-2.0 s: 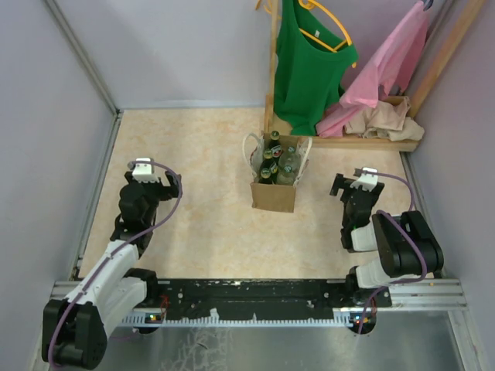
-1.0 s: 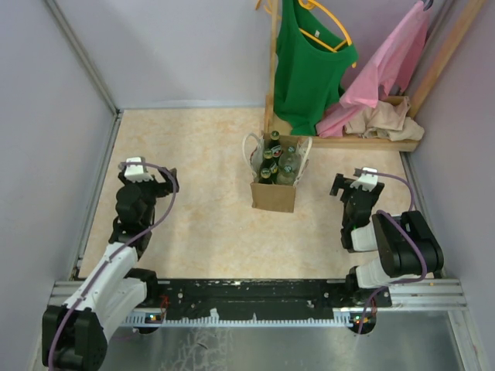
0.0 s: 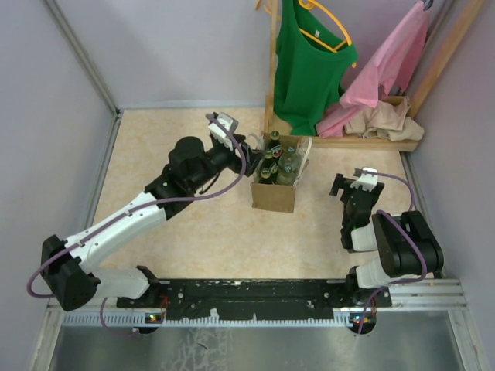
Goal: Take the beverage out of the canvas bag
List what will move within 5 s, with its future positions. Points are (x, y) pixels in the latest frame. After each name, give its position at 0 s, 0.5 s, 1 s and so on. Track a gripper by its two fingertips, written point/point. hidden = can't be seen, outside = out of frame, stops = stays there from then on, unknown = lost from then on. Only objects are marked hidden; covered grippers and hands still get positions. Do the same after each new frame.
green glass bottle with red label: (265, 181) (265, 181) hidden hidden hidden hidden hidden (267, 175) (267, 146) (221, 118) (197, 136)
robot's left gripper: (244, 136)/(265, 149) (265, 151)/(278, 159) (263, 159)/(279, 167) (256, 169)/(272, 177) (260, 170)/(273, 177) (265, 168)/(273, 172) (265, 167)/(272, 171) (266, 157)/(273, 162) (268, 119)/(277, 125) (217, 86)/(228, 89) (186, 108)/(196, 108)

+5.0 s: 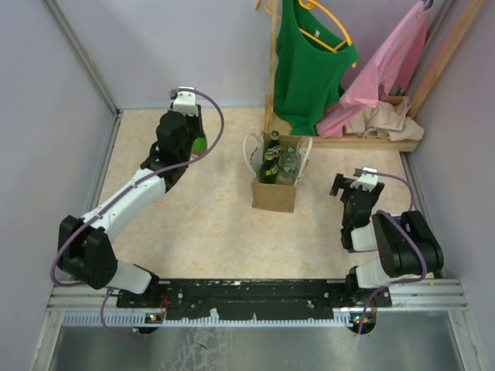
green glass bottle with red label: (196, 138) (206, 154) (213, 152) stops
robot's left gripper: (188, 111)/(197, 111) (199, 127)/(208, 127) (205, 128)/(213, 128) (196, 123)/(220, 125) (196, 109)/(223, 113) (255, 121)/(276, 138) (281, 144)/(297, 162) (282, 145)/(293, 155) (291, 157)/(300, 169) (285, 164)/(295, 179) (282, 162)/(291, 173)

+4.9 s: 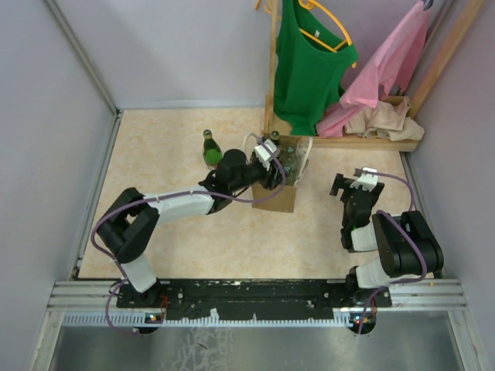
clear glass bottle: (285, 179) (285, 179) (285, 179) (285, 179) hidden (287, 160) (263, 121) (181, 115) (173, 151) (180, 154) (183, 153)
robot's left gripper: (282, 163)/(290, 173) (283, 165)/(291, 176) (286, 164)/(295, 174) (290, 165)/(295, 170) (290, 162)/(295, 167) (294, 140)/(299, 146) (262, 92)/(270, 98) (170, 82)/(180, 84) (164, 128)/(172, 128) (172, 130)/(180, 130) (173, 134)/(181, 134)

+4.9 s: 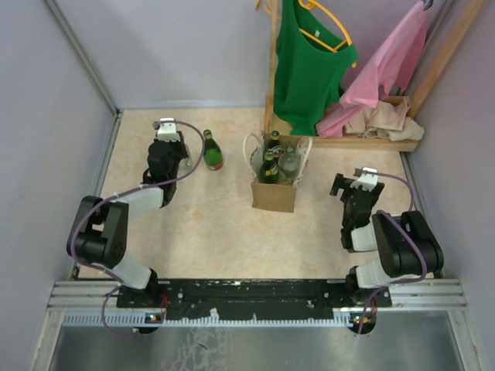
green glass bottle with yellow label: (268, 169) (268, 169) (268, 169) (268, 169) (268, 169) (268, 169) (268, 169) (268, 169) (268, 169) (268, 168) (265, 136)
robot's left gripper: (173, 135)/(181, 135) (173, 133)/(180, 132) (161, 125)/(186, 121) (176, 115)/(204, 116) (242, 110)/(261, 125) (273, 134)/(286, 147) (269, 144)/(282, 155) (270, 150)/(282, 161) (274, 152)/(278, 156) (272, 151)/(278, 156) (271, 109)/(278, 115)

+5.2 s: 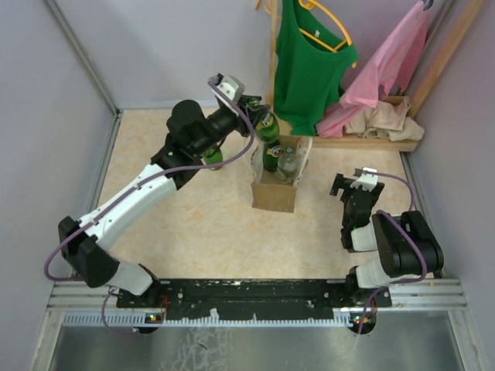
green glass bottle with yellow label: (264, 124) (199, 133) (167, 159) (174, 173) (173, 170) (173, 175) stops
robot's left gripper: (261, 97)/(269, 103) (185, 101)/(195, 104) (154, 138)/(164, 137) (165, 150)/(174, 150) (164, 148)/(172, 148) (161, 153)/(175, 153) (154, 139)/(181, 139) (231, 105)/(253, 120) (278, 119)/(294, 134) (283, 131)/(298, 144) (286, 129)/(301, 142)

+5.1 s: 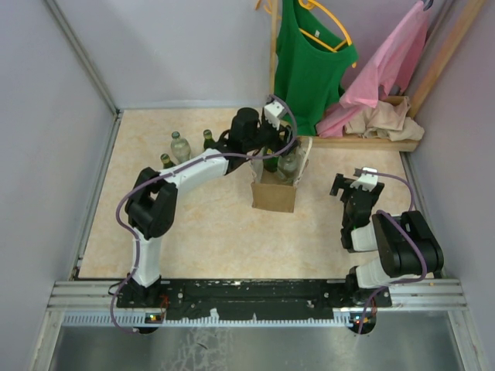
robot's left gripper: (287, 130)/(301, 143) (289, 135)/(303, 148) (287, 147)/(300, 158) (288, 148)/(300, 158) (290, 133)/(290, 133) (286, 115)/(293, 121) (289, 133)/(300, 143) (290, 139)/(303, 150) (292, 145)/(301, 153) (294, 145)/(300, 150) (296, 137)/(302, 143)

